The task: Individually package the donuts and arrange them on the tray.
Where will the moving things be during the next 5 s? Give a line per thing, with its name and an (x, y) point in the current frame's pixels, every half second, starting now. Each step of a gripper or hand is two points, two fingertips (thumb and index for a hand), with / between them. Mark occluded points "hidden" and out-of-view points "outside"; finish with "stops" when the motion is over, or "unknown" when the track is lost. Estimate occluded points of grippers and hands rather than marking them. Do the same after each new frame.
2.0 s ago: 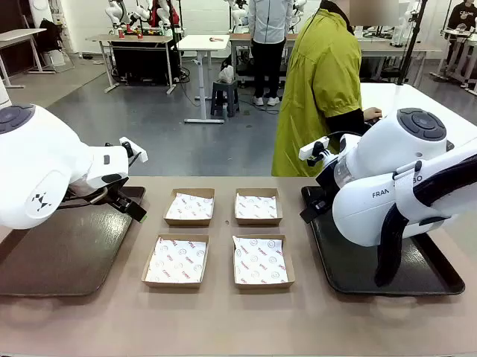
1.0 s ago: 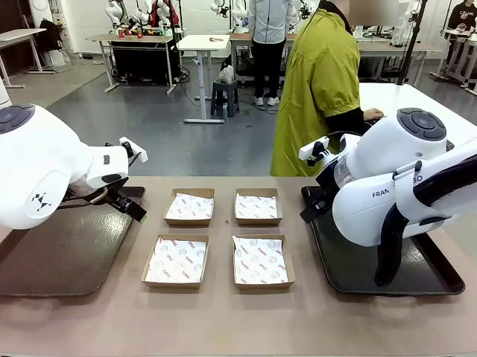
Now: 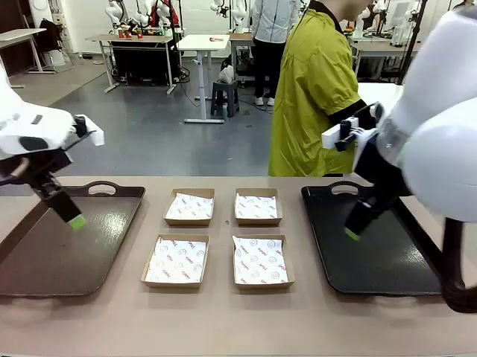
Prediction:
small black serving tray: hidden hidden (367, 126) (344, 128) (303, 130) (259, 131) (224, 134) (220, 141) (217, 149) (215, 155) (219, 150)
dark donut with colorful sprinkles: hidden hidden (371, 126) (342, 128) (293, 129) (244, 129) (204, 130) (200, 139) (195, 147) (193, 153) (197, 149)
yellow frosted donut: hidden hidden (383, 118) (362, 123) (320, 128) (275, 131) (238, 135) (236, 142) (234, 150) (235, 156) (238, 151)
red frosted donut: hidden hidden (346, 120) (322, 121) (283, 121) (244, 120) (213, 120) (208, 127) (203, 134) (200, 139) (204, 135)
chocolate donut: hidden hidden (358, 113) (340, 116) (308, 119) (273, 121) (245, 124) (242, 130) (239, 136) (238, 141) (241, 136)
hand on the left: outside outside (349, 134)/(342, 138) (316, 133)/(309, 137) (266, 130)/(259, 134) (220, 126)/(214, 130) (182, 125)/(176, 128) (175, 132)/(168, 136) (168, 139)/(161, 143) (164, 145)/(157, 150) (168, 142)/(161, 146)
hand on the right: outside outside (368, 110)/(373, 111) (357, 115)/(363, 116) (329, 122)/(336, 123) (296, 127)/(302, 129) (269, 133)/(276, 136) (268, 139)/(275, 142) (267, 146)/(275, 147) (268, 150)/(275, 152) (271, 145)/(278, 147)
robot's left gripper: (84, 225)/(63, 201) (85, 226)/(65, 203) (78, 187)/(66, 191) (30, 144)/(41, 180) (31, 176)/(35, 211) (34, 180)/(35, 215) stops
robot's right gripper: (376, 207)/(348, 232) (373, 208)/(345, 232) (376, 189)/(352, 186) (435, 166)/(447, 133) (433, 233)/(440, 204) (432, 238)/(436, 210) stops

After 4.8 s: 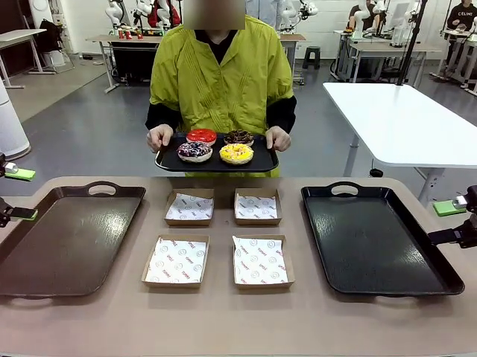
paper-lined cardboard box: (177, 260) (177, 260) (177, 260) (177, 260) (177, 260) (177, 260) (177, 260) (177, 260) (175, 261) (174, 260) (172, 229)
small black serving tray: (217, 152) (222, 147) (230, 140) (233, 139) stops
dark donut with colorful sprinkles: (195, 152) (200, 145) (209, 138) (212, 137) (215, 135) stops
yellow frosted donut: (236, 154) (241, 147) (247, 140) (250, 139) stops
red frosted donut: (201, 137) (207, 132) (216, 125) (218, 124) (220, 123) stops
chocolate donut: (238, 138) (244, 133) (250, 127) (252, 126) stops
hand on the left: (165, 144)/(158, 149) (173, 139)/(165, 143) (183, 132)/(176, 137) (185, 131)/(179, 136) (188, 130)/(181, 135) stops
hand on the right: (269, 147)/(276, 150) (273, 141)/(280, 144) (279, 135)/(285, 138) (280, 134)/(287, 137) (282, 133)/(288, 136) stops
robot's left gripper: (33, 180)/(35, 215) (33, 180)/(35, 215) (81, 172)/(64, 199) (139, 224)/(103, 230) (156, 254)/(120, 252) (164, 258)/(129, 256) (162, 257)/(128, 255) (155, 261)/(146, 261) (152, 259)/(150, 259) (152, 257)/(152, 257) (150, 236)/(150, 236)

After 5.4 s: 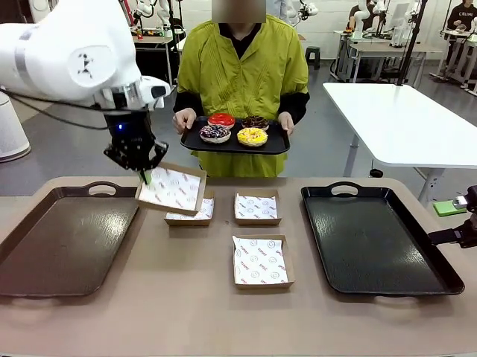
paper-lined cardboard box: (171, 189) (176, 181) (180, 173) (182, 170) (182, 170) (182, 172) (182, 173) (183, 173) (165, 172) (130, 181) (90, 198)
small black serving tray: (235, 136) (235, 138) (235, 140) (235, 141) (237, 141) (239, 143) (240, 143) (235, 144) (230, 145) (232, 145) (236, 143)
dark donut with colorful sprinkles: (215, 134) (215, 137) (215, 140) (211, 124) (201, 138) (189, 164) (186, 173) (187, 175) (170, 174) (136, 184) (98, 202)
red frosted donut: (221, 121) (221, 124) (221, 126) (221, 127) (222, 128) (223, 129) (223, 130) (218, 130) (214, 132) (216, 132) (220, 129)
chocolate donut: (255, 123) (255, 125) (255, 127) (255, 127) (257, 127) (257, 128) (257, 128) (253, 130) (249, 132) (251, 132) (255, 130)
hand on the left: (189, 127)/(182, 132) (204, 129)/(200, 136) (220, 132)/(217, 140) (219, 118)/(222, 123) (208, 130)/(214, 134) (204, 160)/(199, 167) (205, 142)/(196, 148) (192, 129)/(186, 135) (184, 136)/(176, 142) (187, 136)/(178, 142) (191, 134)/(182, 139)
robot's left gripper: (148, 182)/(147, 182) (158, 167)/(157, 167) (160, 166)/(159, 166) (160, 166)/(159, 166) (160, 166)/(159, 166) (160, 166)/(159, 166) (159, 166)/(159, 166) (159, 166)/(159, 166) (151, 164)/(150, 164) (87, 176)/(86, 176) (53, 193)/(52, 193)
robot's right gripper: (433, 239)/(437, 211) (433, 239)/(437, 211) (433, 239)/(436, 211) (433, 239)/(436, 211) (433, 239)/(436, 211) (433, 239)/(436, 211) (433, 239)/(436, 211) (433, 239)/(436, 211) (418, 238)/(414, 212) (357, 212)/(332, 193) (319, 210)/(286, 203)

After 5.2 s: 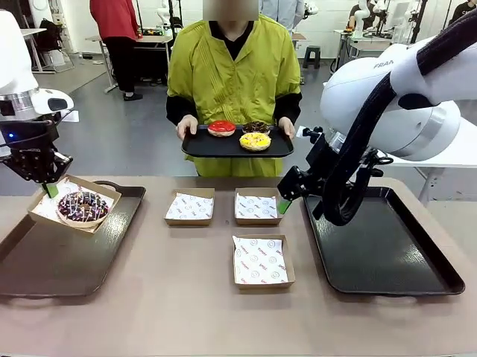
paper-lined cardboard box: (74, 205) (75, 207) (78, 212) (74, 227) (76, 241) (77, 249) (77, 254) stops
paper-lined cardboard box: (263, 261) (263, 261) (263, 261) (263, 261) (263, 261) (263, 261) (263, 261) (262, 254) (261, 245) (268, 199) (276, 160)
dark donut with colorful sprinkles: (83, 209) (84, 211) (86, 217) (83, 231) (84, 244) (86, 252) stops
hand on the left: (193, 133)/(184, 138) (195, 131)/(186, 137) (193, 130)/(186, 137) (195, 129)/(187, 137) (196, 129)/(188, 137) (195, 129)/(188, 136) (196, 128)/(188, 136) (196, 128)/(188, 136) (195, 129)/(187, 136) (195, 128)/(186, 136) (211, 112)/(203, 119)
robot's left gripper: (53, 196)/(52, 196) (53, 197)/(53, 197) (58, 198)/(58, 198) (52, 217)/(51, 216) (55, 232)/(54, 232) (63, 242)/(46, 242) (64, 238)/(46, 239) (72, 234)/(36, 236) (75, 229)/(38, 232) (54, 196)/(30, 215) outside
robot's right gripper: (314, 217)/(281, 211) (314, 217)/(281, 210) (313, 227)/(279, 220) (305, 256)/(269, 252) (307, 262)/(271, 259) (300, 263)/(277, 261) (297, 262)/(279, 261) (289, 262)/(288, 262) (287, 256)/(286, 256) (296, 196)/(296, 196) (305, 152)/(305, 152)

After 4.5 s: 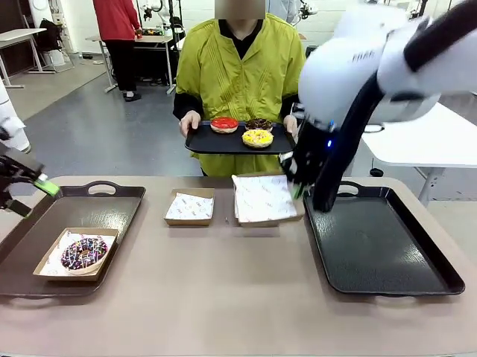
paper-lined cardboard box: (268, 199) (276, 160) (275, 154) (274, 154) (274, 154) (274, 155) (274, 155) (274, 155) (285, 155) (339, 164) (371, 201)
small black serving tray: (240, 138) (239, 139) (238, 138) (237, 138) (240, 139) (244, 144) (243, 145) (236, 144) (226, 147) (225, 147) (231, 144)
yellow frosted donut: (257, 138) (257, 139) (255, 137) (253, 131) (251, 106) (276, 145) (274, 153) (274, 153) (284, 154) (332, 163) (363, 200)
red frosted donut: (224, 124) (223, 125) (222, 125) (220, 124) (222, 126) (226, 131) (225, 133) (218, 132) (209, 134) (207, 134) (213, 131)
chocolate donut: (259, 126) (257, 126) (257, 125) (255, 124) (256, 126) (261, 129) (260, 130) (254, 131) (245, 133) (244, 134) (249, 131)
hand on the left: (195, 128)/(186, 136) (211, 112)/(203, 119) (238, 136)/(256, 126) (243, 138)/(267, 126) (234, 113)/(265, 100) (258, 153)/(284, 147) (234, 137)/(252, 136) (181, 133)/(177, 148) (177, 139)/(171, 144) (175, 139)/(168, 144) (181, 135)/(175, 140)
hand on the right: (290, 131)/(294, 136) (289, 129)/(294, 135) (287, 128)/(292, 134) (286, 129)/(291, 134) (288, 129)/(294, 135) (293, 130)/(297, 136) (291, 132)/(296, 138) (284, 132)/(290, 138) (277, 135)/(282, 140) (276, 138)/(281, 142) (281, 135)/(286, 139)
robot's left gripper: (54, 196)/(30, 215) outside outside outside outside outside outside outside outside (24, 126)/(8, 159) (105, 141)/(75, 158)
robot's right gripper: (296, 196)/(296, 196) (305, 152)/(305, 152) (300, 152)/(300, 152) (299, 151)/(299, 151) (299, 151)/(299, 151) (299, 151)/(299, 151) (299, 151)/(299, 151) (299, 151)/(299, 151) (303, 150)/(303, 150) (375, 158)/(375, 158) (398, 198)/(397, 198)

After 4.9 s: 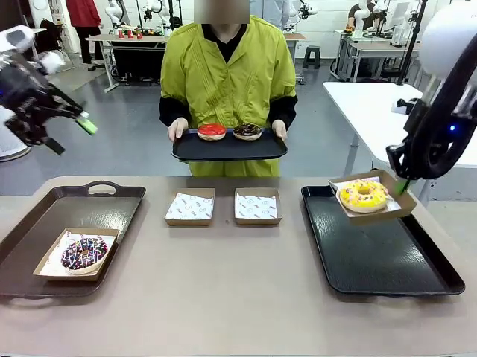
paper-lined cardboard box: (372, 197) (369, 214) (369, 214) (370, 214) (367, 217) (355, 228) (346, 237) (348, 241) (352, 245) (353, 246) (354, 249)
small black serving tray: (230, 145) (237, 141) (240, 139) (241, 138) stops
yellow frosted donut: (364, 196) (361, 216) (362, 215) (362, 215) (359, 219) (349, 229) (341, 238) (342, 241) (346, 244) (347, 245) (347, 248)
red frosted donut: (212, 132) (219, 128) (222, 126) (224, 125) stops
chocolate donut: (247, 132) (254, 129) (257, 127) (259, 126) stops
hand on the left: (179, 136)/(173, 141) (187, 132)/(182, 137) (190, 130)/(185, 135) (192, 128)/(186, 134) stops
hand on the right: (279, 135)/(285, 140) (286, 133)/(291, 137) (288, 132)/(293, 136) (290, 130)/(294, 135) stops
robot's left gripper: (92, 134)/(63, 154) (137, 170)/(105, 178) (162, 187)/(130, 190) (167, 189)/(135, 192) (168, 187)/(136, 189) (172, 184)/(142, 186) (172, 191)/(142, 192) (175, 196)/(146, 197) (178, 199)/(149, 199) (169, 206)/(161, 206) (166, 207)/(163, 207)
robot's right gripper: (399, 192)/(399, 192) (395, 211)/(395, 211) (396, 210)/(396, 210) (396, 210)/(396, 210) (393, 214)/(393, 214) (376, 227)/(376, 227) (371, 235)/(371, 235) (373, 241)/(373, 241) (377, 243)/(377, 243) (398, 243)/(361, 237) (397, 244)/(363, 239)

